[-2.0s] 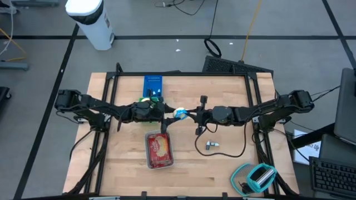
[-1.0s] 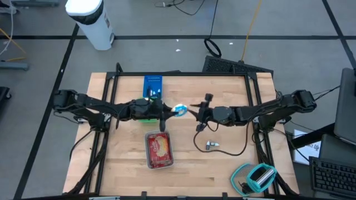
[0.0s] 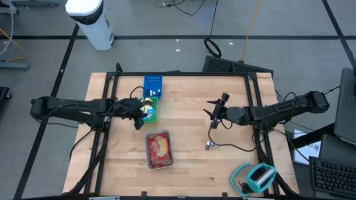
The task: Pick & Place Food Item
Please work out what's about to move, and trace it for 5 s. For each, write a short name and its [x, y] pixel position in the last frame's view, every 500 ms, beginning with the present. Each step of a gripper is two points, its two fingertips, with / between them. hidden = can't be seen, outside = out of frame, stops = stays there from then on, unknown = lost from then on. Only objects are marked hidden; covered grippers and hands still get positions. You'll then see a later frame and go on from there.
small white-capped bottle: [214, 144] [214, 144] [214, 144] [214, 144] [214, 144] [214, 144] [214, 144] [214, 144] [214, 144] [212, 138] [207, 122]
robot's left gripper: [147, 114]/[147, 114] [147, 113]/[147, 114] [152, 115]/[152, 116] [152, 116]/[153, 117] [151, 114]/[153, 119] [150, 112]/[152, 117] [148, 102]/[151, 107] [150, 98]/[153, 103] [150, 97]/[153, 102] [150, 98]/[153, 102] [156, 99]/[158, 102]
robot's right gripper: [204, 109]/[207, 102] [203, 110]/[205, 103] [203, 110]/[205, 103] [203, 110]/[205, 102] [203, 110]/[205, 102] [203, 110]/[205, 102] [203, 125]/[203, 118] [214, 148]/[214, 141] [214, 148]/[214, 142] [213, 141]/[213, 139] [206, 121]/[207, 119]

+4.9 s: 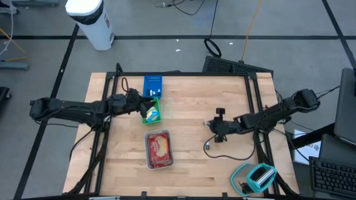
small white-capped bottle: [208, 123] [201, 116] [197, 110] [200, 108] [199, 110] [197, 110] [196, 109] [194, 107] [184, 97] [159, 86] [152, 85]
robot's left gripper: [153, 98]/[156, 102] [170, 104]/[172, 107] [191, 110]/[193, 115] [195, 107]/[198, 113] [195, 106]/[198, 111] [195, 106]/[198, 112] [195, 106]/[198, 111] [196, 108]/[197, 110] [188, 98]/[189, 100] [158, 86]/[160, 86] [154, 86]/[155, 86]
robot's right gripper: [208, 125]/[208, 123] [198, 114]/[198, 112] [196, 111]/[197, 109] [197, 109]/[198, 107] [198, 111]/[198, 109] [195, 111]/[196, 108] [195, 111]/[196, 109] [195, 111]/[196, 109] [198, 110]/[200, 105] stops

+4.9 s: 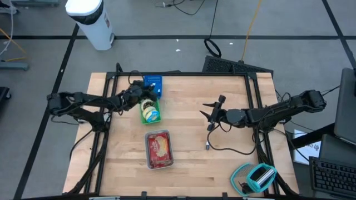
small white-capped bottle: [207, 146] [207, 146] [207, 146] [207, 145] [205, 145] [203, 142] [192, 132] [187, 114] [187, 108] stops
robot's left gripper: [152, 85]/[154, 86] [151, 85]/[155, 86] [156, 87]/[161, 89] [158, 90]/[163, 92] [159, 91]/[163, 94] [159, 91]/[163, 94] [164, 93]/[167, 96] [173, 103]/[177, 111] [182, 103]/[187, 111] [185, 102]/[190, 110] [186, 104]/[190, 109]
robot's right gripper: [200, 110]/[202, 105] [200, 110]/[203, 105] [200, 130]/[199, 124] [207, 148]/[205, 142] [206, 149]/[204, 143] [204, 143]/[203, 140] [194, 134]/[193, 131] [189, 116]/[189, 113] [188, 109]/[189, 106] stops

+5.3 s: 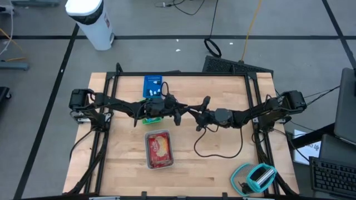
small white-capped bottle: [187, 108] [174, 100] [162, 92] [155, 87] stops
robot's left gripper: [188, 105]/[189, 108] [181, 94]/[182, 95] [157, 84]/[159, 85] [153, 85]/[156, 86] [156, 88]/[160, 90] [149, 87]/[150, 94] [142, 100]/[144, 108] [140, 103]/[143, 112] stops
robot's right gripper: [187, 110]/[188, 107] [192, 103]/[195, 100] [197, 105]/[199, 101] [197, 105]/[200, 101] [197, 105]/[199, 101] [201, 110]/[203, 106] [212, 104]/[214, 100] [218, 112]/[219, 108] [227, 113]/[227, 109] [226, 119]/[225, 115] [223, 121]/[223, 117]

